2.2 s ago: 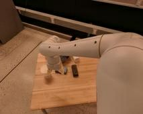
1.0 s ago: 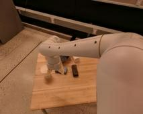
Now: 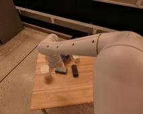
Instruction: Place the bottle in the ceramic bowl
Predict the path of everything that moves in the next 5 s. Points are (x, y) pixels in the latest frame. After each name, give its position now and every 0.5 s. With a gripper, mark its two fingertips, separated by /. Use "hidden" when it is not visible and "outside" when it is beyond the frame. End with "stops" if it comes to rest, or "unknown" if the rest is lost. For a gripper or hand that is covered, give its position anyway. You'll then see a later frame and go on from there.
robot's right gripper: (52, 74)/(65, 70) (52, 72)/(63, 64) (51, 72)/(61, 64) (62, 67)/(72, 59) (68, 62)/(77, 55) (68, 61)/(78, 54) (78, 51)/(88, 47) (80, 51)/(90, 47) (77, 53)/(87, 48) (74, 54)/(82, 49) (75, 54)/(83, 50)

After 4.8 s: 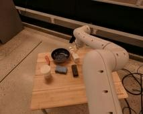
small white plastic bottle: (74, 55) (74, 55) (74, 55) (75, 53) (78, 53) (79, 53) (75, 51) (69, 38) (62, 36) (55, 34) (54, 34)
robot's right gripper: (74, 53)/(83, 49) (74, 55)/(83, 52) (73, 56)/(82, 53) (71, 55)/(79, 52) (73, 57)/(81, 54) (77, 60)/(80, 58) (76, 54)/(76, 54) (72, 38)/(73, 38) (65, 39)/(65, 38) (62, 42)/(62, 42) (62, 42)/(63, 42)

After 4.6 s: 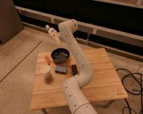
small white plastic bottle: (54, 34) (54, 34) (54, 34) (54, 34) (55, 35) (57, 37) (57, 38) (56, 38) (61, 40) (63, 42) (60, 44)
robot's right gripper: (62, 42)/(62, 41) (62, 42)/(63, 42) (62, 43)/(63, 42) (61, 44)/(64, 40) (63, 42)/(63, 41) (64, 46)/(64, 45) (64, 46)/(64, 45) (63, 45)/(64, 45) (69, 47)/(69, 47) (67, 47)/(68, 47) (65, 50)/(65, 49)

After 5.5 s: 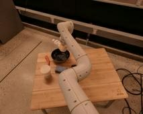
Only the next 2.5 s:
small white plastic bottle: (59, 46) (60, 46) (61, 46) (64, 47) (61, 47) (58, 50)
robot's right gripper: (64, 50)/(65, 49) (64, 50)/(65, 49) (67, 51)/(68, 51) (69, 51)/(70, 50) (65, 51)/(65, 51) (61, 55)/(62, 55)

